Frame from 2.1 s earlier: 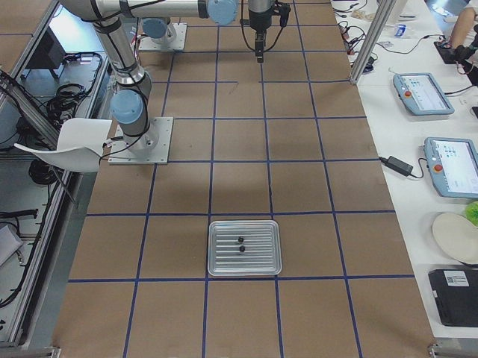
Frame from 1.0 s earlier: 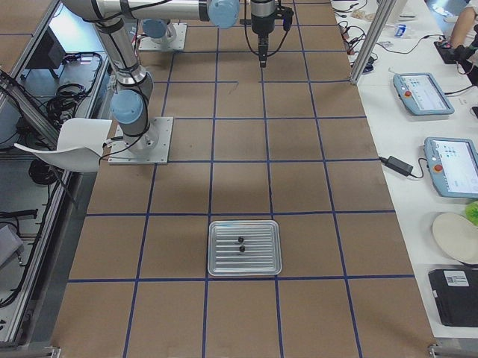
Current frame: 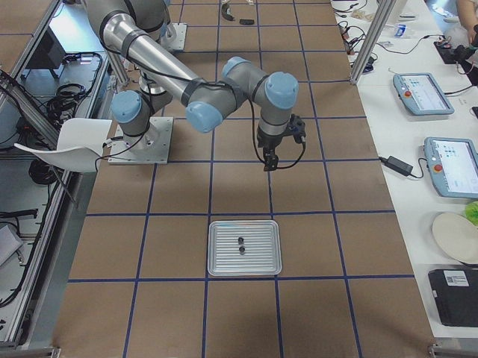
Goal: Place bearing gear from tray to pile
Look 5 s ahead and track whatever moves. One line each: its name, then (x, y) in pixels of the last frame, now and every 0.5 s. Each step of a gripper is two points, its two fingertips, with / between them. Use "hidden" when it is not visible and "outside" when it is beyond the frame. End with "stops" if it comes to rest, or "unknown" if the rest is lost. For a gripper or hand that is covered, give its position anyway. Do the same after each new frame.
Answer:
small black bearing gear: (240, 239) (240, 239) (240, 239) (240, 239) (240, 239) (246, 228) (256, 207) (266, 187) (274, 147) (276, 107) (270, 93)
robot's right gripper: (263, 144)/(268, 166) (244, 195)/(260, 214) (238, 226)/(260, 232) (235, 235)/(256, 236) (233, 237)/(253, 238) (235, 239)/(251, 240) (240, 240)/(246, 241) (255, 206)/(261, 208) (276, 141)/(281, 144) (272, 94)/(275, 96) (266, 72)/(268, 75)

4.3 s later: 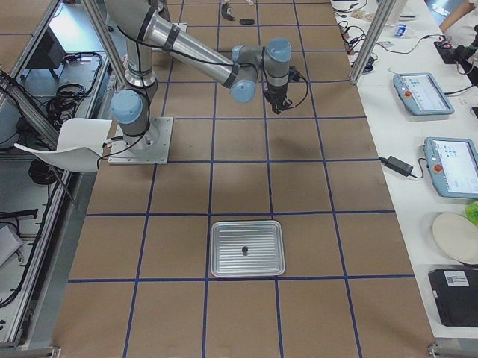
small black bearing gear: (278, 113) (272, 99) (266, 85) hidden hidden hidden (264, 78) stops
robot's left gripper: outside outside outside outside/(257, 1) (262, 8)/(263, 18) (266, 32)/(266, 42) (269, 49)/(269, 59) (269, 61)/(267, 72) (269, 66)/(268, 76) (267, 69)/(266, 76) (266, 69)/(265, 76)
robot's right gripper: (275, 110)/(279, 113) (268, 77)/(271, 80) (264, 71)/(266, 74) (266, 70)/(273, 81) (275, 85)/(282, 100) (279, 126)/(286, 144) (264, 176)/(272, 197) (248, 212)/(256, 234) (240, 234)/(249, 256) (242, 241)/(247, 255) (245, 246)/(249, 254)

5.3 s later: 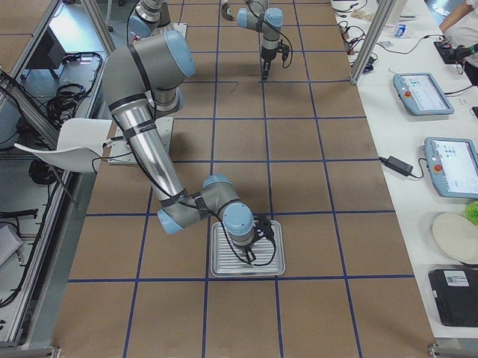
small black bearing gear: (264, 78) (270, 54) (275, 29) (280, 10) hidden hidden hidden hidden hidden hidden hidden
small black bearing gear: (245, 250) (260, 208) (275, 166) (285, 130) (278, 112) (271, 93) (266, 78) stops
robot's left gripper: (265, 72)/(265, 76) (266, 69)/(265, 72) (277, 34)/(277, 37) outside/(280, 2) outside outside/(259, 0) (251, 2)/(251, 3) (249, 7)/(249, 9) (246, 9)/(246, 11) (242, 7)/(243, 12) outside/(257, 4)
robot's right gripper: (246, 247)/(248, 253) (256, 236)/(259, 241) (279, 178)/(283, 183) (284, 118)/(286, 122) (276, 82)/(277, 85) (266, 74)/(266, 77) (268, 72)/(269, 80) (277, 64)/(277, 77) (270, 56)/(268, 70) (261, 50)/(259, 64) (259, 49)/(258, 64)

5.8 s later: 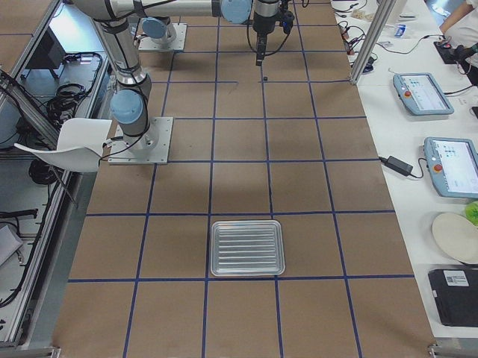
robot's left gripper: (280, 13)/(281, 22) (280, 39)/(280, 49) (274, 58)/(273, 68) (269, 66)/(268, 76) (268, 70)/(267, 78) (267, 73)/(267, 76) (273, 58)/(273, 61) (280, 16)/(280, 18) outside outside outside/(251, 1)

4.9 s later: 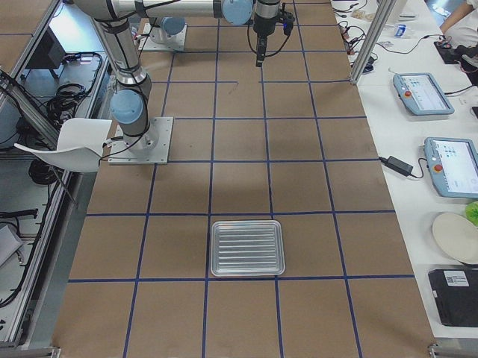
robot's left gripper: outside (249, 3)/(249, 5) (247, 6)/(247, 7) (245, 7)/(245, 8) (245, 6)/(245, 8) (244, 5)/(243, 8) (245, 3)/(244, 6) outside outside outside outside

